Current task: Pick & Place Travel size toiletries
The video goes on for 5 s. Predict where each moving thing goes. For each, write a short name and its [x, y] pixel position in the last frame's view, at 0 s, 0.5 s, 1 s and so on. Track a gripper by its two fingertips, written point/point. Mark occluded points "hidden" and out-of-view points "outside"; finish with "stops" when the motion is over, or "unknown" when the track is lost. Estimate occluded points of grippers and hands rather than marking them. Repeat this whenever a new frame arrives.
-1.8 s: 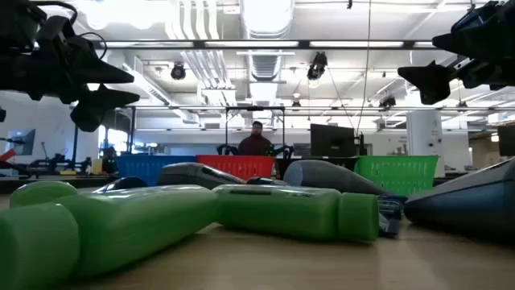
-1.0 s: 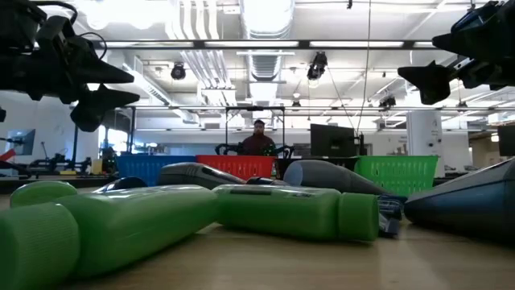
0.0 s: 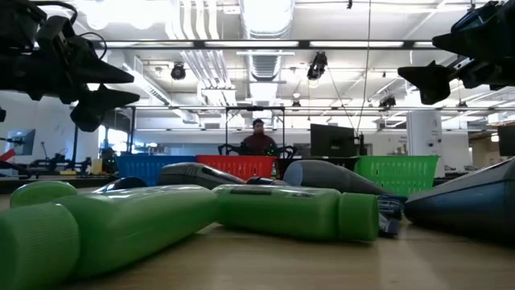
robot's right gripper: [431, 44]/[398, 73] [431, 44]/[398, 73] [418, 32]/[408, 85] outside/[404, 49] [407, 21]/[419, 71] outside outside outside outside outside outside

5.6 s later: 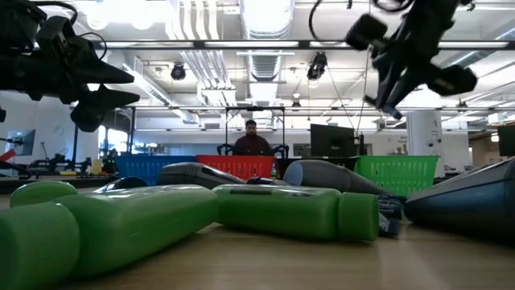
blue disposable razor: [383, 108] [381, 153] hidden hidden hidden hidden hidden hidden hidden hidden hidden
blue disposable razor: [390, 206] [390, 206] [390, 206] [390, 206] [390, 206] [390, 206] [390, 206] [390, 206] [390, 206] [392, 206] [391, 190]
robot's right gripper: [380, 112]/[384, 114] [378, 157]/[383, 158] [366, 164]/[382, 169] [332, 95]/[341, 113] [324, 79]/[328, 95] [350, 52]/[339, 75] [447, 96]/[397, 111] [434, 137]/[382, 144] [423, 189]/[374, 189] [416, 212]/[388, 209] [391, 189]/[386, 189]

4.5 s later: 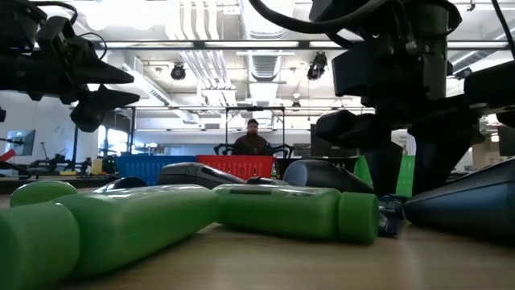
blue disposable razor: [392, 206] [391, 190] [381, 146] [374, 133] [373, 152] hidden hidden hidden hidden hidden hidden
robot's left gripper: [134, 105]/[131, 89] [134, 105]/[131, 89] [134, 105]/[131, 89] [134, 105]/[131, 89] [134, 105]/[131, 89] [134, 105]/[131, 89] [134, 105]/[131, 89] [135, 104]/[132, 87] [138, 93]/[139, 69] [136, 56]/[133, 31] [129, 123]/[119, 117]
robot's right gripper: [416, 212]/[388, 209] [391, 189]/[386, 189] [384, 101]/[385, 103] [365, 143]/[369, 145] [367, 166]/[374, 168] [354, 159]/[370, 165] [349, 115]/[360, 124] [377, 109]/[384, 118] [381, 107]/[388, 116] [380, 107]/[387, 116] [378, 111]/[388, 119]

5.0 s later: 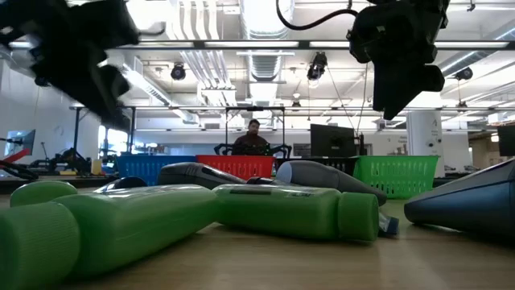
blue disposable razor: hidden hidden hidden hidden hidden hidden [192, 107] [219, 2] hidden hidden hidden
robot's left gripper: [129, 123]/[119, 117] [165, 157]/[159, 158] [165, 177]/[160, 183] [166, 192]/[155, 199] [162, 206]/[155, 212] [162, 204]/[160, 205] [186, 127]/[186, 127] outside outside outside outside
robot's right gripper: [378, 111]/[388, 119] [382, 114]/[389, 122] [382, 116]/[387, 123] [384, 119]/[389, 125] [383, 120]/[388, 126] [380, 118]/[386, 124] [348, 81]/[353, 93] outside/[293, 21] outside outside outside

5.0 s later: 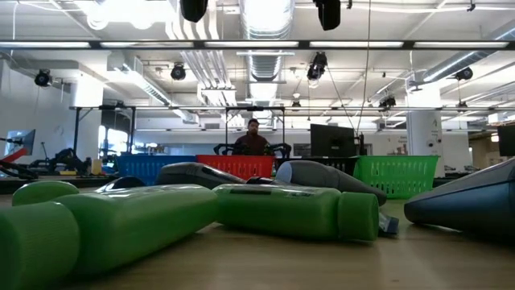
blue disposable razor: hidden hidden [278, 8] [337, 72] [377, 133] hidden hidden hidden hidden hidden hidden
robot's left gripper: outside outside outside [238, 31]/[252, 6] [215, 60]/[230, 42] [209, 65]/[224, 50] [164, 90]/[169, 77] [115, 96]/[105, 81] [115, 95]/[107, 80] [115, 95]/[108, 80] [114, 93]/[97, 78]
robot's right gripper: outside outside outside [334, 78]/[336, 80] [371, 139]/[374, 140] [371, 158]/[382, 160] [359, 129]/[377, 137] [362, 121]/[381, 131] stops

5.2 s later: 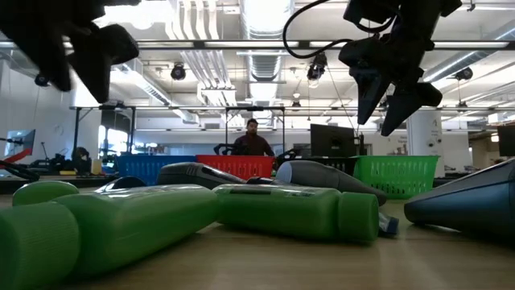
small green bottle: [46, 197] [46, 197] [46, 197] [46, 197] [49, 197] [53, 179] [58, 157] [105, 152] [153, 147] [181, 144] hidden
robot's left gripper: [105, 97]/[70, 85] [67, 124]/outside [77, 147]/outside [87, 186]/outside [67, 210]/outside [58, 210]/outside [48, 173]/[11, 169] [167, 104]/[181, 89] [180, 139]/[196, 131] [174, 156]/[194, 149] [176, 144]/[196, 134]

